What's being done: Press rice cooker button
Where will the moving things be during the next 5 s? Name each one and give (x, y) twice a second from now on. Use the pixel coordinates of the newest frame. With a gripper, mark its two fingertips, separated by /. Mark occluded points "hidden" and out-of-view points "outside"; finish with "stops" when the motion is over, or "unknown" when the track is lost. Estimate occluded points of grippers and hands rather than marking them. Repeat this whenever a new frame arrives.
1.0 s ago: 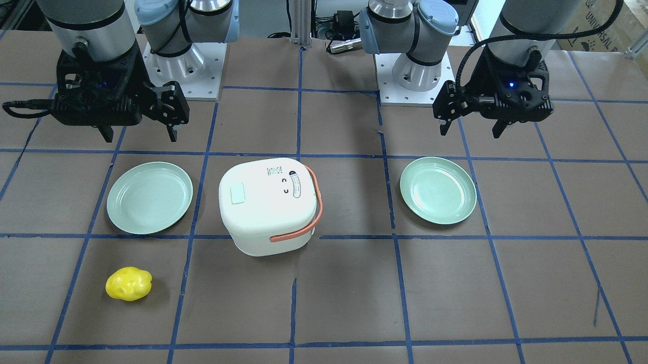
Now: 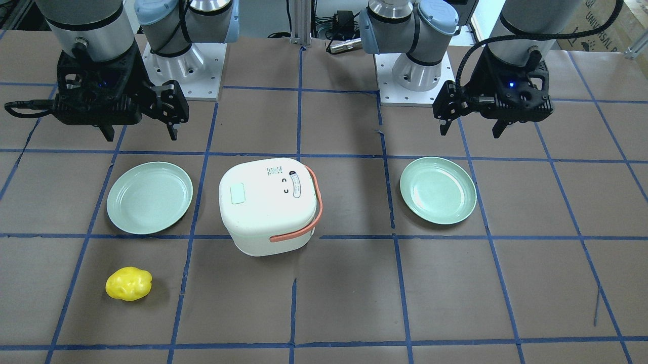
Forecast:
robot's right gripper: (174, 137)/(116, 137) (176, 137)/(119, 137) (199, 140)/(150, 139) (218, 148)/(208, 148) (231, 167)/(231, 167) (235, 181)/(234, 181) (236, 186)/(235, 186) (237, 189)/(236, 189) (237, 192)/(236, 192) (237, 192)/(236, 192) (238, 177)/(223, 178)

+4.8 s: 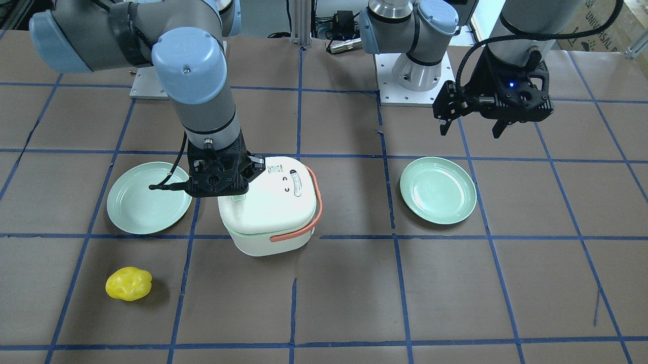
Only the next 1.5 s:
white rice cooker lid: (267, 193) (281, 182) (295, 171) (307, 163)
robot's right gripper: (236, 189)/(233, 189) (234, 160)/(200, 161) (212, 148)/(158, 147) (197, 150)/(142, 149)

